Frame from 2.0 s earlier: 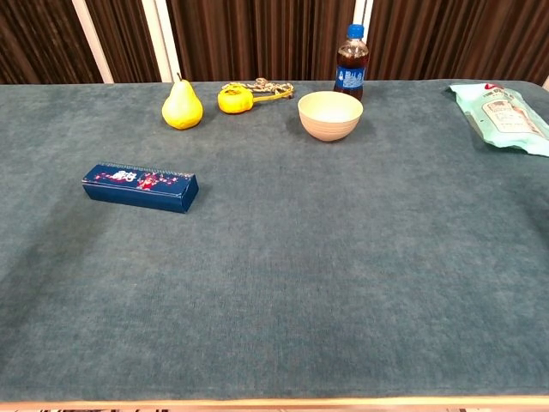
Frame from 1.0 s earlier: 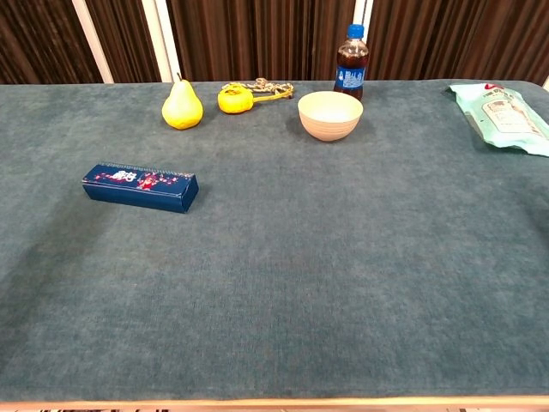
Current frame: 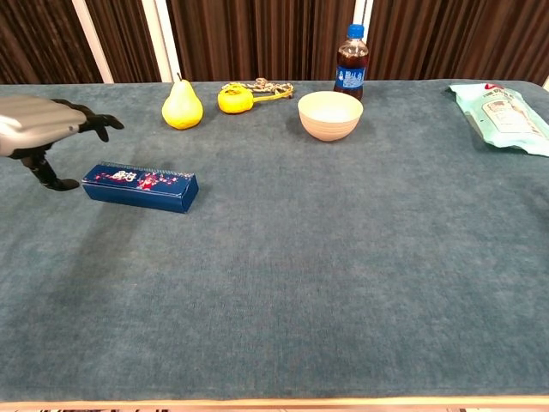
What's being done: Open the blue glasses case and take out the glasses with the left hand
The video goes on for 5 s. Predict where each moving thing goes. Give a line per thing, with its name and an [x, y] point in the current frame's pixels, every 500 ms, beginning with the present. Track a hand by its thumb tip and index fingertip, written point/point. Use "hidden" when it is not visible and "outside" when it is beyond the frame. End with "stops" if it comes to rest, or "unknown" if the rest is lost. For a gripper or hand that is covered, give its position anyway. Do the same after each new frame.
blue glasses case: [141, 187] [141, 187] [141, 187] [142, 186] [142, 188] [145, 185] [147, 182] [147, 183] [142, 187] [128, 213] [124, 236]
left robot hand: [77, 184]/[123, 127] [93, 189]/[137, 138] [101, 188]/[141, 142] [104, 185]/[142, 148] [108, 180]/[143, 153] [124, 160]/[153, 131] [129, 148]/[155, 116] [92, 177]/[123, 146] [82, 206]/[106, 186] [102, 239]/[129, 224] [144, 227]/[182, 202]

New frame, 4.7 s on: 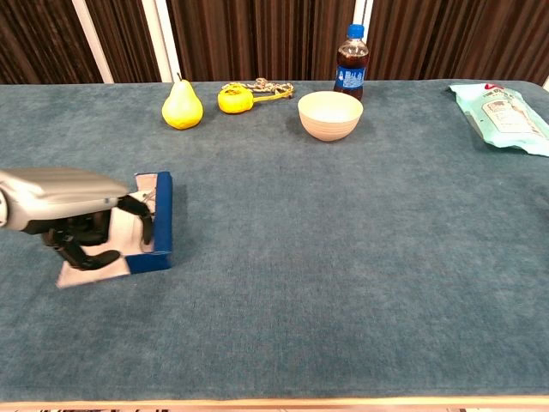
blue glasses case: [120, 228] [127, 240] [127, 240] [96, 252] [71, 269] [67, 272] [67, 272] [65, 274] [61, 273] [76, 243] [111, 203]
wire-rimmed glasses: [149, 221] [154, 223] [154, 223] [121, 230] [85, 242] [78, 245] [78, 245] [77, 246] [76, 241] [90, 212] [118, 176]
left robot hand: [118, 254]/[147, 242] [162, 209]/[205, 176] [148, 217]/[186, 192] [95, 215]/[126, 200] [46, 222]/[75, 210] [73, 221]/[89, 213] [77, 228]/[89, 215] [77, 232]/[87, 218] [81, 227]/[92, 216] [93, 198]/[103, 186] [120, 163]/[128, 151]

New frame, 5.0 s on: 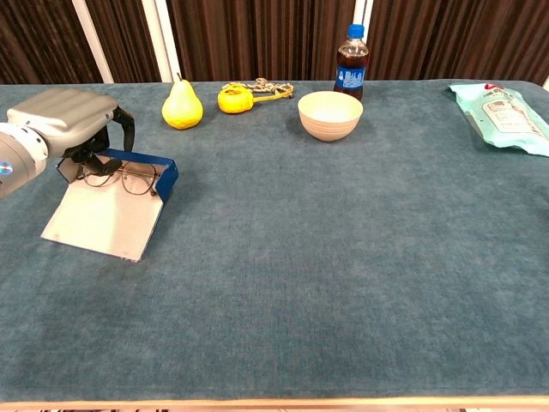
blue glasses case: [111, 203] [118, 196] [119, 196] [123, 200] stops
wire-rimmed glasses: [118, 176] [123, 174] [103, 218] [98, 228] [98, 228] [98, 228] [98, 228] [99, 229] [102, 229] [160, 233] [228, 243]
left robot hand: [120, 163]/[128, 151] [127, 158]/[135, 144] [128, 159]/[135, 146] [129, 179]/[143, 133] [100, 194]/[114, 165] [75, 228]/[85, 213] [85, 221]/[92, 209] [93, 224]/[99, 215] [101, 223]/[105, 218] [156, 228]/[161, 221] [224, 247]/[237, 223]

